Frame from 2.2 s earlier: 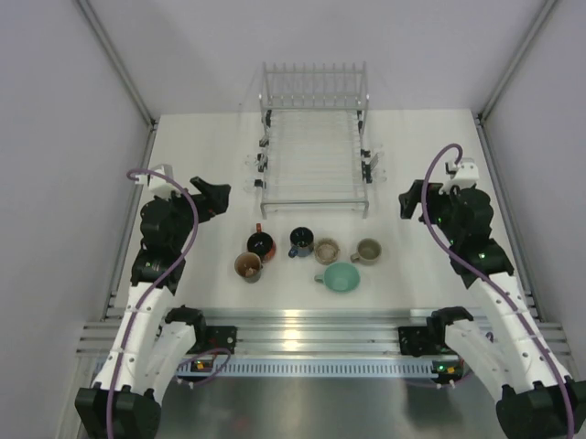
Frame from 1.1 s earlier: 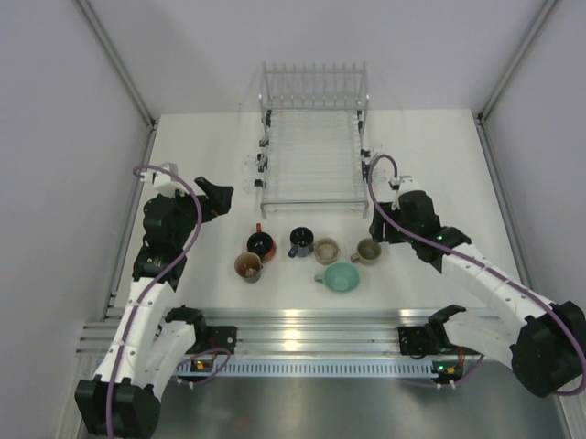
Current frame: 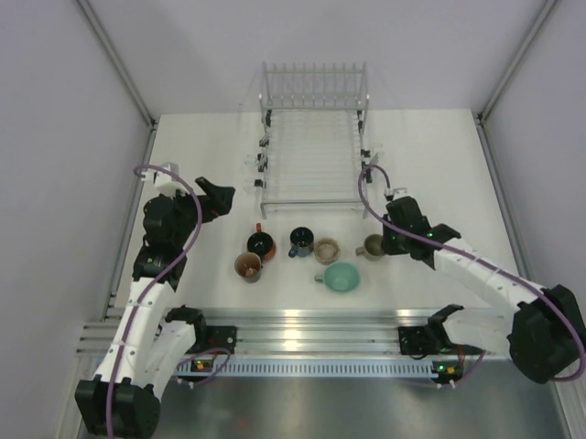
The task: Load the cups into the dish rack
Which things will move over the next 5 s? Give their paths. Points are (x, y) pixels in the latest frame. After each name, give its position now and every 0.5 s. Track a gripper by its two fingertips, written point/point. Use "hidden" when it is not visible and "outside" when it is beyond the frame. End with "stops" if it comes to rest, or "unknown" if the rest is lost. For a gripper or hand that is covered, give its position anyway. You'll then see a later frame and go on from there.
olive-beige mug: (374, 247) (353, 205) (338, 205) (333, 203) (336, 202) (341, 201) (344, 200) (335, 189) (313, 143) (295, 136) hidden
robot's left gripper: (208, 196)/(232, 188) (252, 187)/(264, 178) (324, 192)/(328, 177) (350, 199)/(344, 180) (350, 204)/(342, 185) (349, 204)/(341, 186) (351, 202)/(345, 188) (345, 195)/(340, 182) (309, 133)/(316, 122) (284, 139)/(305, 137) (276, 152)/(297, 153)
robot's right gripper: (384, 245)/(385, 244) (363, 198)/(364, 198) (341, 194)/(342, 193) (340, 192)/(341, 191) (343, 190)/(344, 189) (352, 190)/(354, 189) (353, 191)/(354, 190) (350, 197)/(362, 188) (355, 197)/(371, 188) stops

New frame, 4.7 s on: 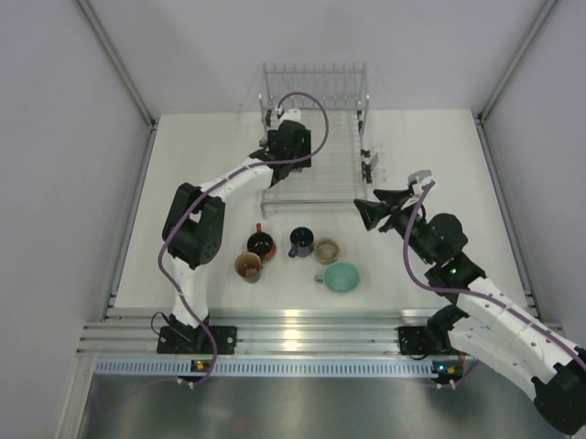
mint green cup: (340, 277) (340, 277) (340, 277) (340, 277) (340, 277) (340, 277) (340, 277) (340, 277) (344, 275) (357, 251) (362, 228)
robot's left gripper: (282, 156)/(303, 156) (275, 157)/(295, 158) (273, 156)/(293, 157) (270, 155)/(298, 157) (272, 150)/(301, 152) (267, 166)/(298, 169) (265, 193)/(294, 199) (262, 199)/(291, 205) (261, 203)/(290, 209) (257, 189)/(286, 194) (314, 194)/(329, 187)
robot's right gripper: (356, 199)/(374, 190) (355, 200)/(373, 192) (354, 200)/(373, 192) (354, 200)/(373, 192) (355, 204)/(373, 196) (352, 222)/(369, 216) (347, 261)/(363, 255) (348, 271)/(362, 266) (354, 273)/(356, 272) (372, 238)/(373, 238) (377, 215)/(378, 214)

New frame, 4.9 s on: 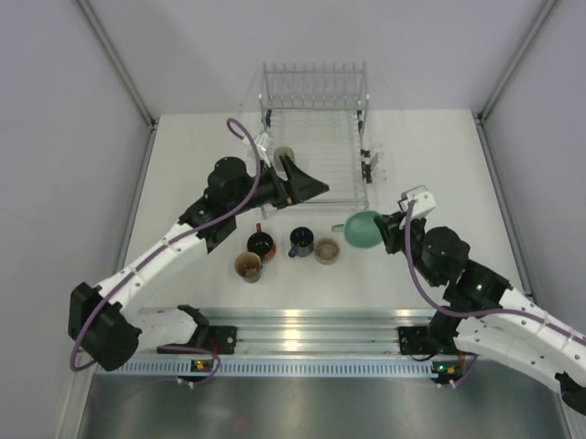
mint green cup: (363, 230) (355, 221) (352, 217) (350, 213) (348, 210) (347, 211) (348, 210) (351, 205) (354, 197) (359, 189) (361, 178)
robot's left gripper: (310, 192)/(327, 186) (333, 203)/(341, 186) (336, 210)/(343, 188) (347, 215)/(352, 189) (350, 215)/(352, 186) (353, 213)/(355, 189) (353, 213)/(355, 189) (358, 204)/(356, 180) (358, 201)/(357, 177) (366, 187)/(365, 165) (365, 173)/(366, 154)
robot's right gripper: (377, 216)/(378, 216) (370, 203)/(371, 203) (369, 202)/(370, 201) (367, 196)/(368, 195) (364, 195)/(365, 194) (362, 196)/(363, 195) (362, 195)/(364, 194) (356, 199)/(369, 192) (366, 199)/(382, 191) (380, 199)/(397, 192) (394, 202)/(412, 196)

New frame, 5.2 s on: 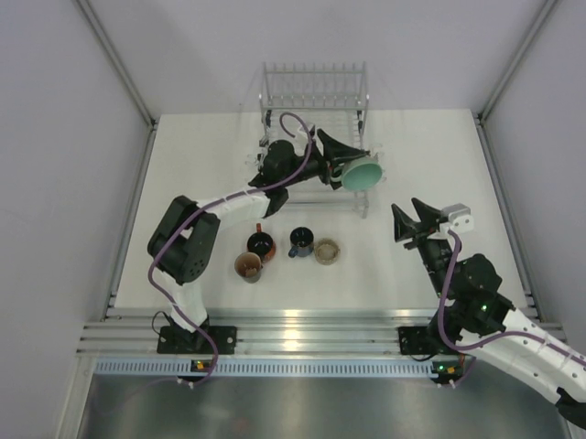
mint green cup: (359, 173) (351, 167) (342, 159) (333, 156) (331, 162) (330, 177) stops
robot's left gripper: (362, 171)/(364, 153) (350, 163)/(358, 149) (337, 153)/(350, 144) (327, 152)/(343, 146) (326, 153)/(343, 152) (335, 136)/(335, 136) (335, 140)/(335, 140) (322, 126)/(322, 126) (261, 158)/(286, 158) (237, 188)/(269, 187) (239, 195)/(271, 195)
robot's right gripper: (393, 203)/(412, 198) (391, 204)/(410, 199) (392, 204)/(411, 199) (389, 205)/(409, 200) (388, 206)/(409, 200) (387, 205)/(408, 200) (385, 205)/(407, 200) (379, 208)/(401, 202) (354, 218)/(373, 210) (332, 235)/(349, 227) (331, 245)/(346, 239)

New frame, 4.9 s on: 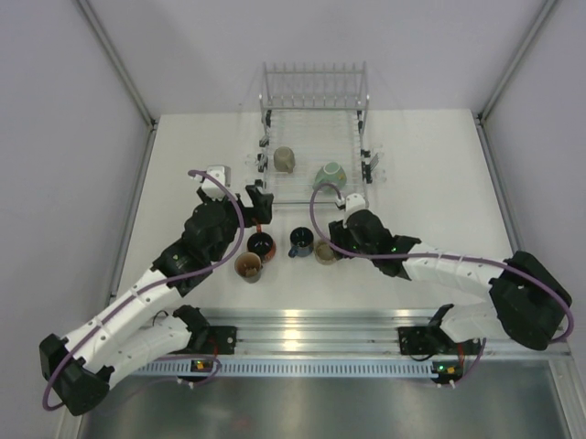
speckled beige cup: (327, 251) (327, 256) (346, 245) (363, 224) (352, 209) (324, 191) (323, 182) (323, 184) (326, 184) (327, 183) (319, 174)
robot's left gripper: (239, 195)/(271, 195) (240, 197)/(272, 197) (237, 193)/(269, 192) (244, 182)/(275, 183) (275, 172)/(289, 174) (298, 173)/(296, 182) (312, 181)/(309, 192) (323, 173)/(319, 185) (332, 183)/(328, 191) (334, 182)/(330, 190) (326, 174)/(325, 180)
robot's right gripper: (331, 245)/(346, 238) (336, 248)/(337, 248) (354, 240)/(355, 240) (381, 212)/(382, 212) (367, 195)/(368, 195) (334, 183)/(335, 182) (332, 173)/(332, 173) (331, 177)/(331, 177) (334, 177)/(334, 176) (336, 177)/(336, 176) (344, 182)/(344, 180)

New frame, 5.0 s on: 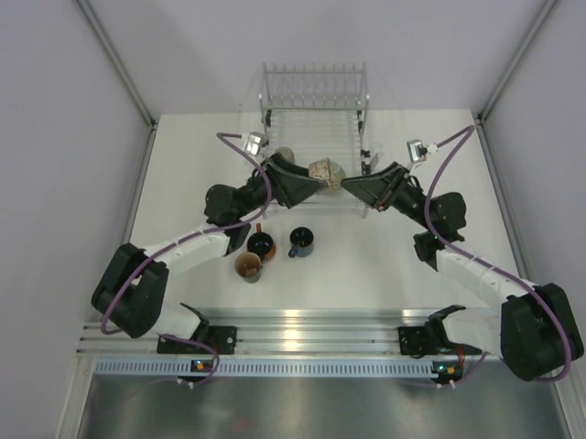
speckled beige cup: (320, 175) (303, 163) (290, 145) (282, 170) (281, 182) (282, 189) stops
robot's left gripper: (327, 174)/(326, 181) (302, 165)/(312, 170) (276, 147)/(298, 146) (271, 172)/(293, 172) (269, 184)/(291, 184) (270, 193)/(292, 194) (270, 193)/(292, 194) (270, 186)/(298, 189) (256, 157)/(289, 157) (265, 182)/(293, 186) (261, 180)/(288, 185)
robot's right gripper: (343, 181)/(343, 179) (365, 182)/(365, 180) (368, 184)/(369, 182) (369, 186)/(370, 185) (369, 187)/(371, 185) (370, 187)/(371, 186) (369, 188)/(372, 186) (370, 188)/(372, 186) (362, 190)/(368, 188) (316, 219)/(326, 216) (310, 231)/(319, 227)

